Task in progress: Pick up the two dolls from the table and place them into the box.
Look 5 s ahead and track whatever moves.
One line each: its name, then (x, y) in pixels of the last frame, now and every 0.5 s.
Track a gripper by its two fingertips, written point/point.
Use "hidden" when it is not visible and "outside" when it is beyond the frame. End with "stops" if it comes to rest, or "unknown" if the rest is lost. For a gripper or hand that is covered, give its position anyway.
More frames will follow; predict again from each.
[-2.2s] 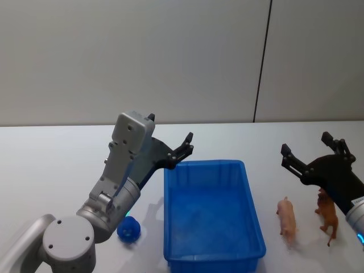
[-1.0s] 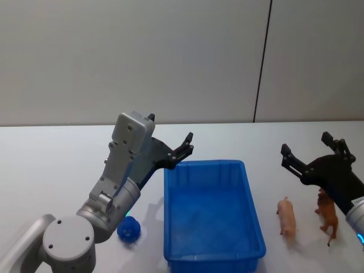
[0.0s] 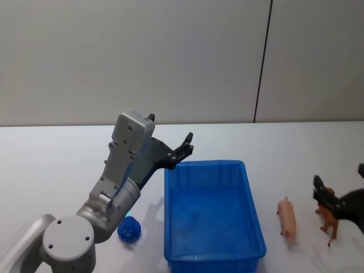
brown toy lion: (327, 212) (327, 212) (327, 212) (327, 212) (327, 212) (327, 210) (326, 208) (319, 185) (312, 162) (279, 154) (243, 158)
robot's right gripper: (315, 178)/(357, 167) (337, 207)/outside (339, 212)/outside (327, 211)/outside (317, 212)/(354, 206) (312, 211)/(342, 207) (318, 210)/(332, 208) (316, 197)/(329, 195) (304, 166)/(317, 163) (271, 148)/(284, 144) (236, 163)/(248, 158)

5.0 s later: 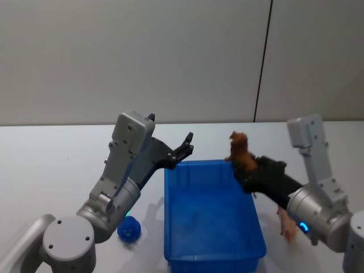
brown toy lion: (243, 158) (220, 206) (215, 225) stops
robot's right gripper: (236, 163)/(248, 158) (218, 186)/(235, 178) (210, 193)/(240, 178) (241, 174)/(274, 162) (269, 193)/(303, 185) (286, 225)/(321, 221) (283, 233)/(318, 229) (278, 230)/(312, 225) (278, 229)/(312, 225) (273, 226)/(307, 223) (268, 224)/(301, 221)

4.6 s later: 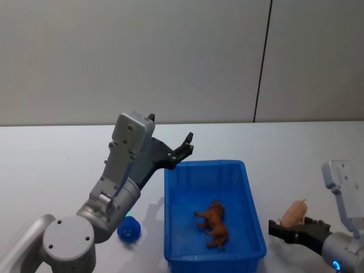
brown toy lion: (215, 225) (215, 225) (215, 225) (215, 225) (215, 225) (215, 225) (215, 225) (212, 225) (206, 226) stops
pink toy pig: (293, 217) (293, 216) (293, 216) (292, 214) (291, 213) (283, 195) (270, 177) (241, 187) (235, 236) (232, 239) (232, 239)
robot's right gripper: (272, 226)/(305, 222) (268, 224)/(301, 221) (269, 224)/(302, 222) (276, 223)/(297, 222) (280, 223)/(294, 222) (280, 214)/(294, 212) (264, 188)/(279, 185) (234, 172)/(247, 167) (215, 186)/(228, 179) (204, 198)/(228, 184) (203, 197)/(233, 180)

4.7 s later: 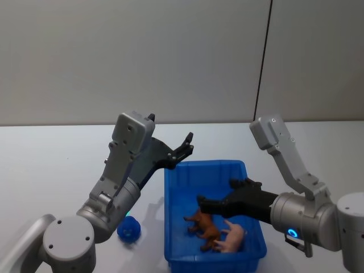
robot's left gripper: (153, 115)/(189, 133) (153, 115)/(189, 133) (153, 115)/(189, 133) (144, 118)/(181, 136) (121, 150)/(159, 166) (110, 196)/(148, 211) (102, 215)/(138, 230) (106, 211)/(140, 227) (110, 209)/(143, 224) (114, 207)/(146, 220) (114, 209)/(146, 222)
robot's right gripper: (201, 201)/(230, 185) (211, 189)/(242, 173) (250, 171)/(284, 160) (299, 167)/(337, 160) (324, 168)/(363, 164) (331, 168)/outside (333, 168)/outside stops

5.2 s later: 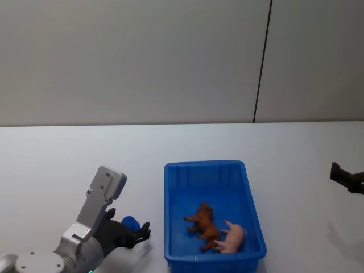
round blue toy: (129, 230) (129, 230) (129, 230) (128, 229) (128, 229) (126, 218) (124, 191) (122, 164) (146, 154) (170, 143) (184, 150)
robot's left gripper: (114, 209)/(146, 223) (113, 210)/(146, 223) (112, 212)/(145, 224) (111, 214)/(144, 225) (118, 216)/(137, 222) (122, 218)/(132, 221) (116, 198)/(123, 199) (118, 159)/(122, 159) (142, 122)/(147, 123) (167, 117)/(172, 119) (185, 138)/(189, 140)

